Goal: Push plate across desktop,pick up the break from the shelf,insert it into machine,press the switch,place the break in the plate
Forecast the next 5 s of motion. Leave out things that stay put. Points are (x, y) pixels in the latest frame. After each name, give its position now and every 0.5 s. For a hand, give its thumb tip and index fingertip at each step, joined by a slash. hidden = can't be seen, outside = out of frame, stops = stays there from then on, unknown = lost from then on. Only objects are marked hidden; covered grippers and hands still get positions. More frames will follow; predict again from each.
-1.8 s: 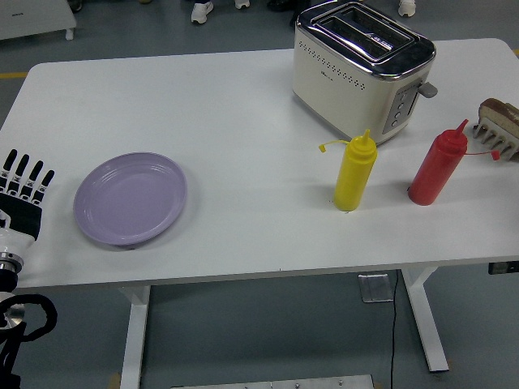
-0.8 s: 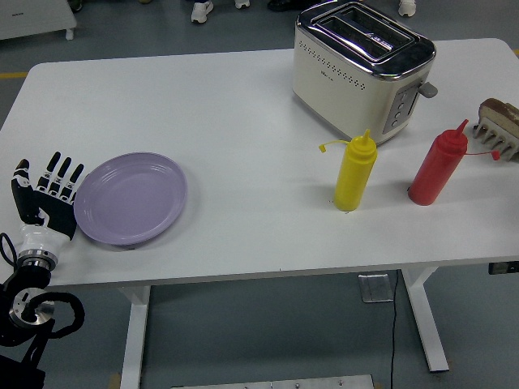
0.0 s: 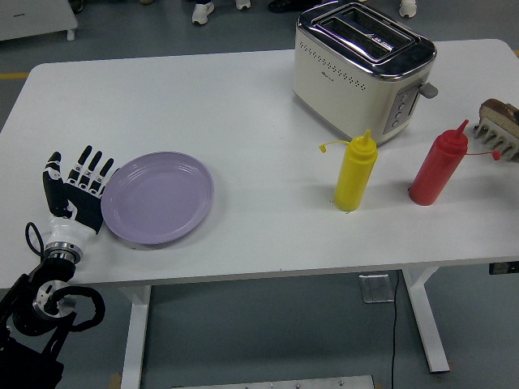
purple plate: (157, 199) (182, 198) (195, 199) (203, 199) stops
slice of bread: (500, 123) (500, 123) (500, 123) (500, 120) (500, 103) (497, 61) (495, 12) (440, 2) (399, 6) (376, 11) (370, 19)
left robot hand: (57, 154)/(89, 147) (86, 148)/(118, 143) (101, 146)/(133, 141) (104, 144)/(136, 139) (67, 136)/(102, 128) (17, 132)/(42, 122) (0, 149)/(0, 138) stops
right robot hand: outside (503, 126)/(517, 105) (501, 122)/(511, 102) (502, 114)/(509, 96) (510, 89)/(515, 74) (517, 64)/(517, 53) outside outside outside outside (375, 0)/(389, 0)

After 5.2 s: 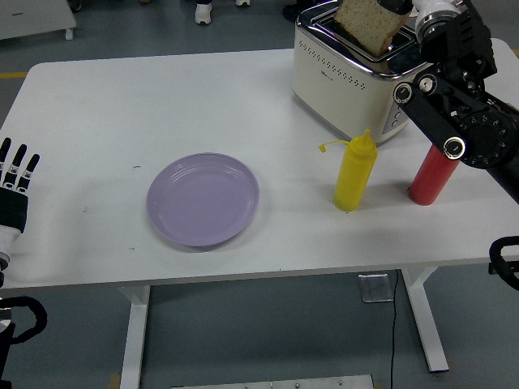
slice of bread: (369, 23) (360, 29) (356, 31) (356, 30) (356, 30) (356, 30) (356, 30) (356, 31) (355, 34) (354, 38) (354, 39)
gray toaster lever: hidden hidden hidden (428, 90) (428, 90) (428, 90) (428, 90) (425, 93) (421, 100) (416, 110) (416, 110)
right robot hand: (375, 0)/(389, 0) (358, 8)/(375, 6) (363, 5)/(381, 3) (411, 0)/(427, 0) (449, 17)/(455, 11) (444, 57)/(440, 53) (435, 81)/(432, 78) (431, 90)/(427, 88) (424, 100)/(419, 98) (421, 112)/(415, 108) (422, 111)/(417, 107)

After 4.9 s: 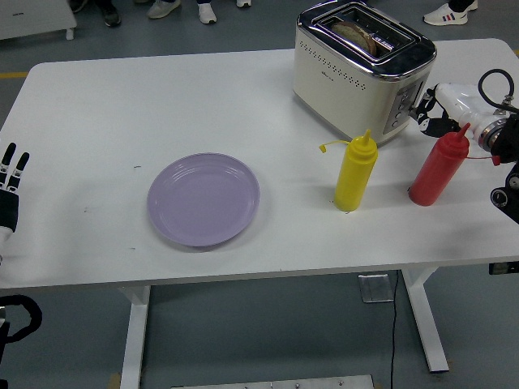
gray toaster lever: (414, 113) (422, 100) (427, 92) (428, 90) (428, 90) (428, 90) (428, 90) hidden hidden hidden hidden
right robot hand: (419, 114)/(414, 110) (433, 92)/(435, 84) (453, 48)/(480, 21) (433, 15)/(461, 2) (392, 2)/(418, 0) (362, 11)/(387, 1) (350, 20)/(378, 7) (342, 28)/(372, 9) (338, 31)/(363, 10) (344, 24)/(357, 9) (347, 21)/(356, 6)

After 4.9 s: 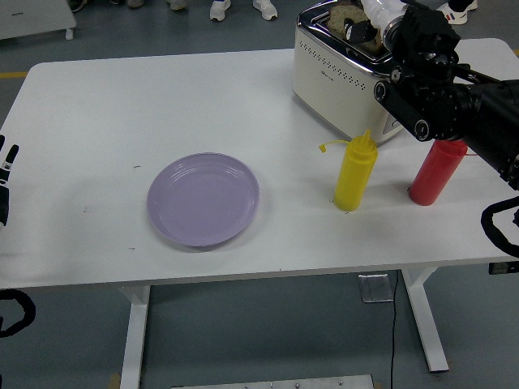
slice of bread: (354, 30) hidden hidden (257, 67) (205, 151) (197, 179) (199, 183) (187, 186) (197, 191) (199, 190) (205, 187)
right robot hand: (347, 21)/(356, 6) outside outside (202, 82)/(200, 52) (195, 124)/(194, 98) (188, 152)/(188, 130) (192, 156)/(194, 135) (184, 163)/(186, 141) (187, 171)/(190, 148) (186, 172)/(189, 147) (188, 108)/(193, 83)

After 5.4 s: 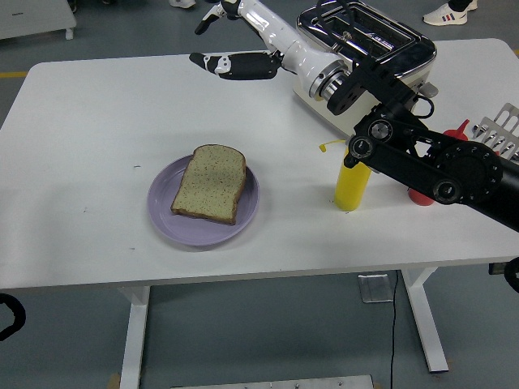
right robot hand: (191, 57)/(197, 32) (336, 1)/(356, 0) outside outside outside outside outside outside outside outside outside

